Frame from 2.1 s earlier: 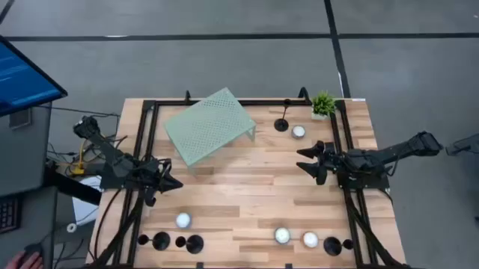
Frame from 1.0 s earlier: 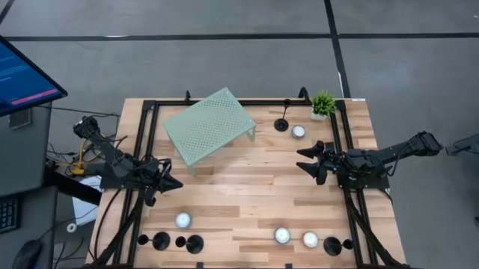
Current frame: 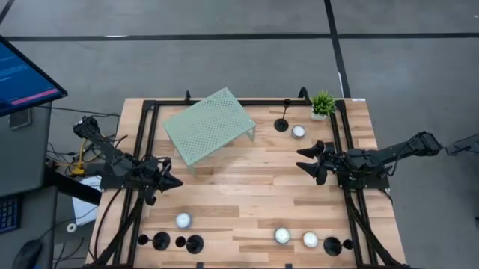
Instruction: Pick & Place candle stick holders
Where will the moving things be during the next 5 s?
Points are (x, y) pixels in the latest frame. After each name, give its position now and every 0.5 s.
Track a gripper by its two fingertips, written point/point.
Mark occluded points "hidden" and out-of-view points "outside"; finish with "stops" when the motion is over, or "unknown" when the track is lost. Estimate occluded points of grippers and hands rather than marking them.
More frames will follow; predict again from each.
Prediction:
left gripper: (183, 183)/(183, 185) (177, 162)/(177, 164) (197, 173)/(196, 176) (205, 179)/(204, 185) (206, 186)/(204, 194) (206, 194)/(205, 202) (204, 196)/(203, 204) (196, 183)/(195, 186) (192, 185)/(191, 187) (188, 192)/(187, 194) (185, 198)/(184, 200)
right gripper: (296, 152)/(296, 164) (299, 143)/(295, 157) (299, 143)/(296, 156) (299, 143)/(299, 150) (300, 142)/(300, 150) (300, 141)/(302, 150) (295, 140)/(297, 150) (273, 144)/(270, 157) (256, 158)/(252, 170) (244, 178)/(242, 190) (223, 190)/(222, 205)

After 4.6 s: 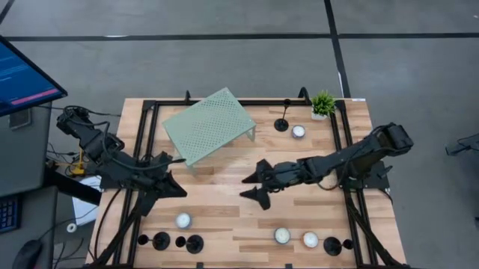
tall black candlestick holder: (190, 244) (190, 244) (190, 244) (190, 244) (190, 244) (190, 244) (190, 244) (190, 244) (190, 245) (196, 236) (214, 175)
left gripper: (187, 194)/(186, 196) (184, 199)/(183, 201) (184, 199)/(183, 201) (185, 198)/(184, 200) (185, 197)/(184, 199) (186, 197)/(185, 199) (186, 197)/(185, 199) (186, 197)/(186, 199) (186, 197)/(186, 199) (187, 191)/(187, 193) (185, 173)/(185, 175)
right gripper: (242, 182)/(239, 194) (219, 192)/(217, 207) (204, 210)/(206, 226) (193, 226)/(198, 242) (182, 231)/(188, 246) (182, 233)/(187, 248) (181, 234)/(186, 250) (182, 238)/(185, 247) (184, 241)/(184, 244) (190, 231)/(191, 233) (210, 170)/(210, 172)

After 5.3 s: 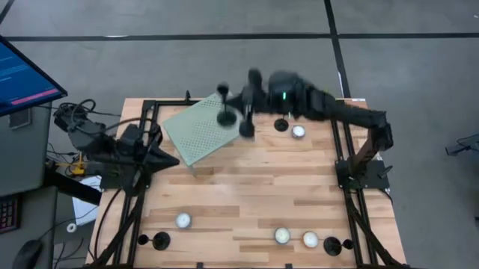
tall black candlestick holder: (225, 107) (219, 90) (217, 79) (220, 78) (223, 81) (226, 81) (225, 81) (222, 84) stops
left gripper: (180, 161)/(179, 163) (179, 154)/(179, 156) (179, 147)/(179, 150) (180, 144)/(180, 146) (180, 143)/(180, 145) (180, 142)/(180, 144) stops
right gripper: (224, 101)/(224, 103) (216, 82)/(216, 84) (216, 71)/(216, 73) (220, 70)/(220, 72) (221, 73)/(221, 75) (224, 73)/(224, 75) (222, 75)/(222, 77) (219, 77)/(219, 79) stops

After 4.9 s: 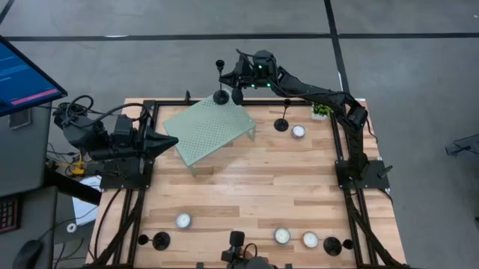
short black candlestick holder: (283, 117) (283, 117) (283, 117) (283, 117) (283, 117) (283, 117) (283, 117) (287, 95) (243, 99) (229, 113) (221, 120)
left gripper: (178, 139)/(178, 141) (178, 138)/(178, 140) (178, 136)/(178, 138) (179, 133)/(179, 136) (180, 132)/(180, 134) (183, 134)/(183, 137) (183, 134)/(183, 137) (183, 134)/(183, 137) (183, 134)/(183, 137) (186, 138)/(187, 141) (189, 138)/(190, 142)
right gripper: (219, 78)/(219, 80) (220, 75)/(219, 81) (266, 63)/(262, 75) (282, 86)/(279, 97) (293, 107)/(293, 117) (285, 107)/(286, 118) (281, 111)/(281, 114) (287, 90)/(287, 92) (242, 93)/(242, 95) (226, 107)/(226, 109) (217, 114)/(217, 116)

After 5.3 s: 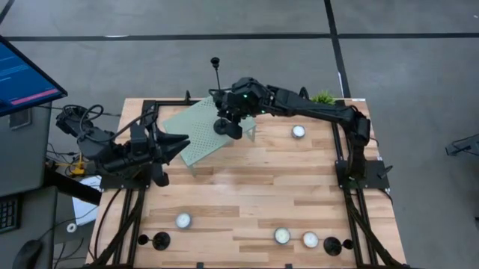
short black candlestick holder: (221, 118) (220, 119) (220, 119) (220, 119) (221, 119) (221, 117) (220, 113) (222, 109) (226, 103) (229, 101) (230, 102)
left gripper: (189, 136)/(190, 141) (188, 131)/(191, 137) (195, 130)/(201, 141) (206, 117)/(210, 129) (214, 118)/(216, 122) (219, 115)/(219, 117) (222, 111)/(222, 113) (224, 106)/(224, 108) (227, 98)/(228, 101) (230, 97)/(231, 99) (231, 96)/(233, 100)
right gripper: (217, 112)/(217, 114) (226, 104)/(226, 113) (262, 86)/(261, 101) (284, 78)/(281, 92) (285, 80)/(282, 94) stops

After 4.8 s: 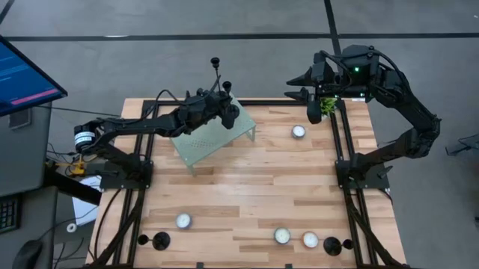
left gripper: (232, 98)/(233, 100) (228, 93)/(234, 99) (216, 97)/(225, 106) (196, 142)/(200, 152) (180, 180)/(172, 185) (172, 198)/(159, 202) (170, 208)/(158, 214) (167, 219)/(157, 222) (156, 231)/(148, 229) (149, 241)/(144, 236) (149, 244)/(147, 244)
right gripper: (286, 83)/(284, 93) (286, 83)/(284, 93) (286, 83)/(284, 94) (285, 83)/(283, 95) (280, 88)/(279, 100) (276, 93)/(275, 105) (274, 96)/(274, 108) (274, 98)/(274, 110) stops

